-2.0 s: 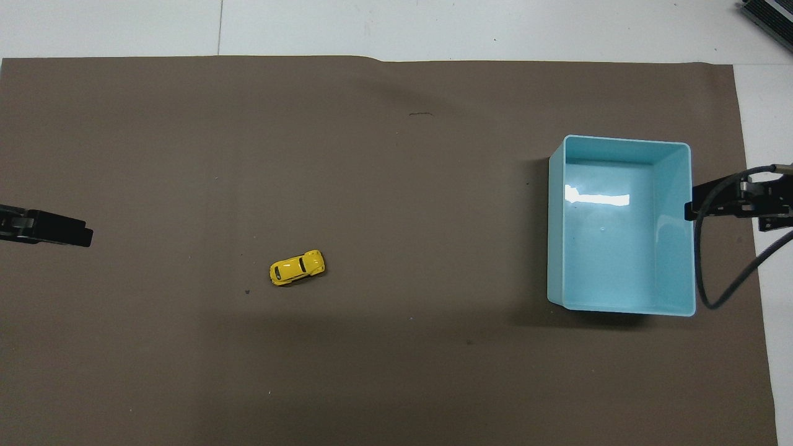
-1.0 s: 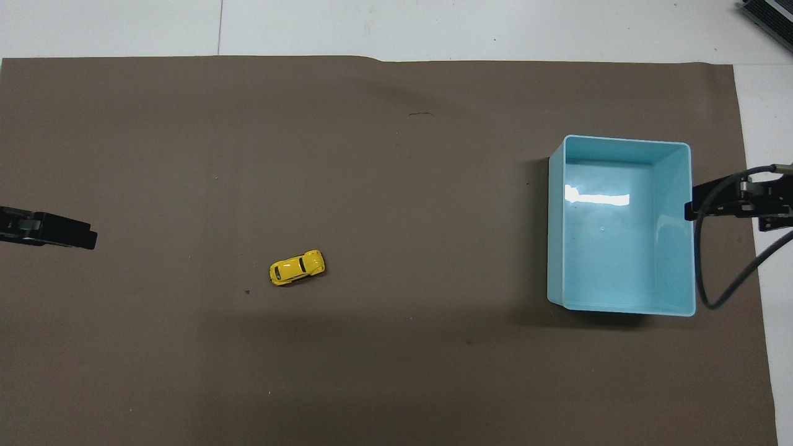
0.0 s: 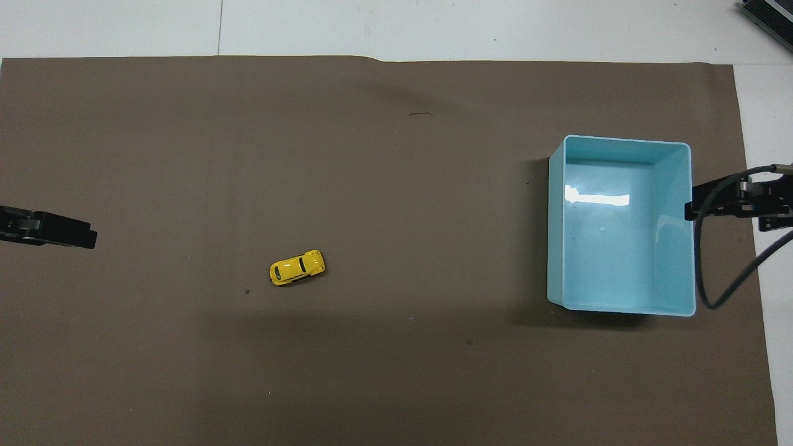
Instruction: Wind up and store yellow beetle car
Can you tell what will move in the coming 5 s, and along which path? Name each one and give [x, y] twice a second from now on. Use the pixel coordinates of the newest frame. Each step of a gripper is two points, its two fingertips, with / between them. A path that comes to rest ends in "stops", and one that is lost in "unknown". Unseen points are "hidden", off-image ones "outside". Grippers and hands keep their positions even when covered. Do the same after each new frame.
robot's left gripper: [88, 239]/[18, 233] [88, 239]/[19, 233] [89, 238]/[19, 233] [89, 231]/[18, 239] [96, 215]/[33, 255] [80, 206]/[31, 264] [73, 197]/[46, 265] [130, 204]/[120, 267] [178, 206]/[186, 262] [234, 222]/[249, 274] [269, 230]/[285, 276]

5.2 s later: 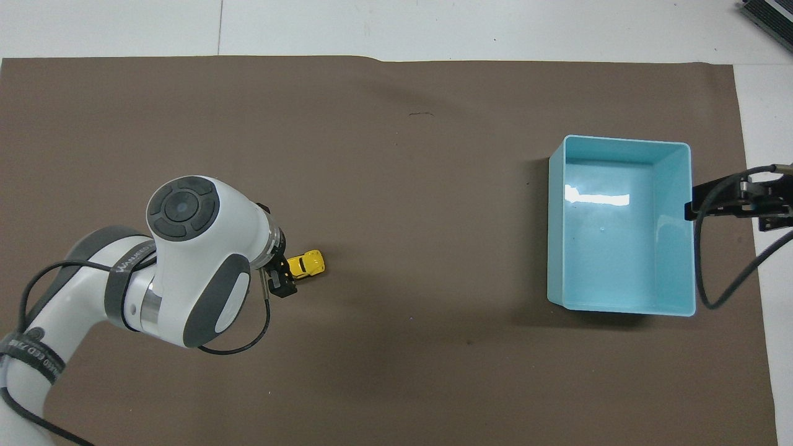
yellow beetle toy car: [297, 268] [297, 268] [297, 268] [298, 267] [299, 264] [280, 268] [233, 270] [236, 269] [286, 259] [434, 233] [511, 214]
robot's left gripper: [275, 232]/[291, 277] [280, 242]/[296, 284] [283, 245]/[298, 286] [284, 247]/[298, 284] [291, 255]/[298, 274] [272, 258]/[279, 277] [223, 261]/[228, 280] [218, 251]/[226, 280] [206, 224]/[218, 266] [201, 225]/[214, 266] [198, 224]/[212, 266]

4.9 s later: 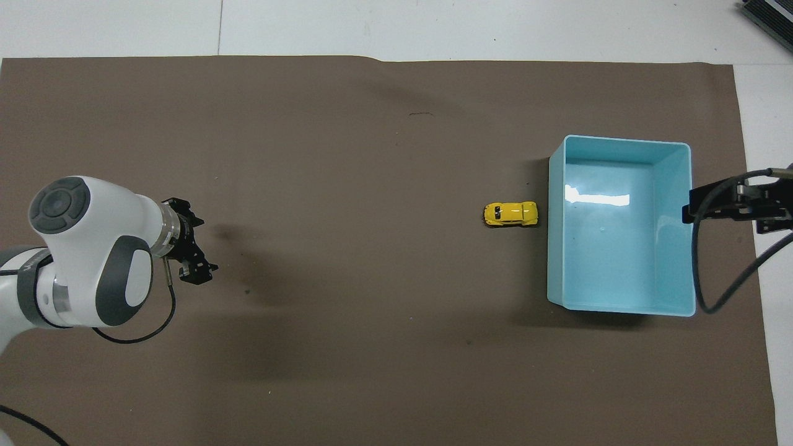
robot's left gripper: [198, 224]/[212, 266] [198, 224]/[212, 265] [181, 191]/[198, 234] [147, 151]/[162, 203] [136, 135]/[126, 195] [151, 162]/[103, 202] [123, 194]/[64, 212] [99, 201]/[34, 203] [80, 206]/[10, 204] [87, 211]/[17, 207] [84, 223]/[14, 219]
robot's right gripper: [758, 225]/[688, 215] [723, 233]/[654, 217] [681, 243]/[626, 202] [630, 240]/[596, 187] [571, 231]/[552, 179] [533, 226]/[524, 178] [527, 230]/[520, 186] [516, 234]/[508, 192] [513, 226]/[509, 206] [501, 229]/[495, 209] [512, 222]/[505, 200]

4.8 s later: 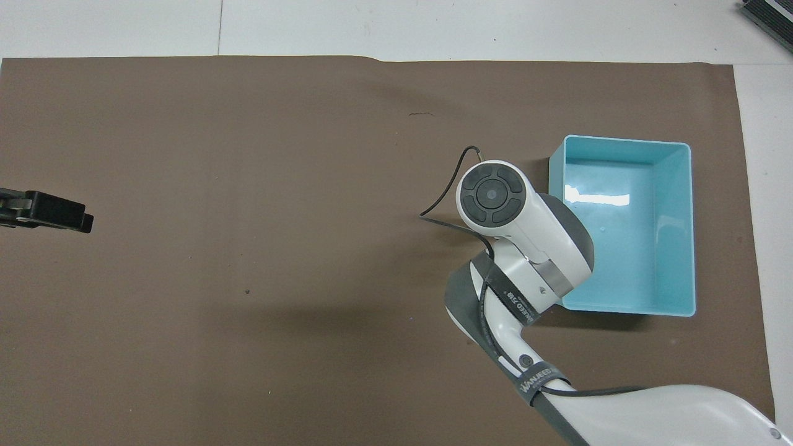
yellow beetle toy car: hidden [532, 212] [561, 209] [582, 209] [610, 215] [613, 226] [611, 240] [603, 244] stops
robot's left gripper: [84, 223]/[14, 219] [86, 225]/[16, 220] [82, 214]/[13, 210] [82, 216]/[12, 212] [73, 215]/[1, 211] stops
robot's right gripper: [503, 222]/[497, 201] [538, 221]/[526, 199] [569, 217]/[550, 200] [588, 215]/[566, 203] [622, 218]/[598, 213] [623, 228]/[601, 226] [618, 245]/[597, 243] [647, 239]/[601, 234] [710, 218]/[652, 211] [762, 229]/[694, 219] [785, 229]/[714, 218]

